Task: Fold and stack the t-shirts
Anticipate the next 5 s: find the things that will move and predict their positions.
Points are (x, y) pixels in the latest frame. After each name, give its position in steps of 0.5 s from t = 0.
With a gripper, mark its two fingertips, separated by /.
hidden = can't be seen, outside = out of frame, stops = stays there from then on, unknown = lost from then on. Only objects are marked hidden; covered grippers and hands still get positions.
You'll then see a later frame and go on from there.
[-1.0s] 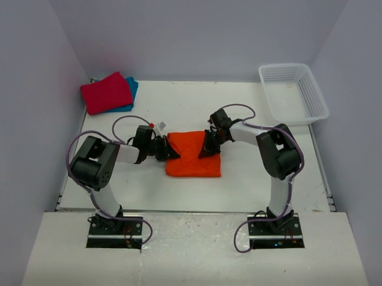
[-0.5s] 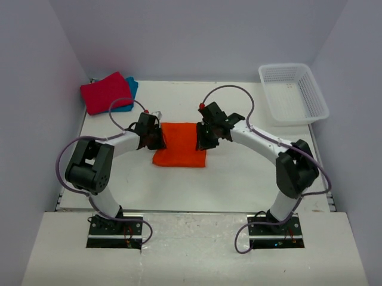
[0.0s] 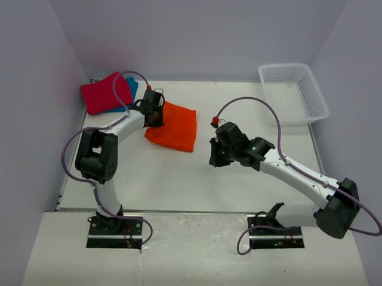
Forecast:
orange folded t-shirt: (172, 126) (155, 106) (142, 86) (139, 81) (135, 81) (132, 78) (127, 80) (123, 83) (118, 88) (117, 88) (112, 89)
robot's left gripper: (160, 124)/(160, 124) (152, 103)/(152, 103) (136, 78)/(136, 78) (129, 73)/(129, 73) (127, 74)/(127, 74) (123, 71)/(123, 71) (117, 72)/(117, 72) (113, 75)/(113, 75) (104, 81)/(104, 81) (102, 82)/(102, 82) (99, 90)/(99, 90)
robot's right gripper: (210, 162)/(210, 162) (216, 175)/(216, 175) (215, 178)/(215, 178) (215, 180)/(215, 180) (214, 180)/(214, 180) (214, 180)/(214, 180) (214, 180)/(214, 180) (215, 182)/(215, 182) (213, 181)/(213, 181) stops

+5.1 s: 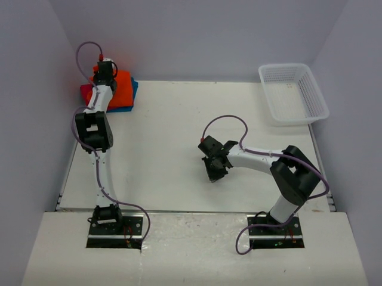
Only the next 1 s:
robot's left gripper: (98, 90)/(98, 90) (77, 84)/(89, 83) (104, 56)/(123, 51)
robot's right gripper: (212, 181)/(212, 181) (211, 181)/(211, 181) (208, 170)/(210, 170)

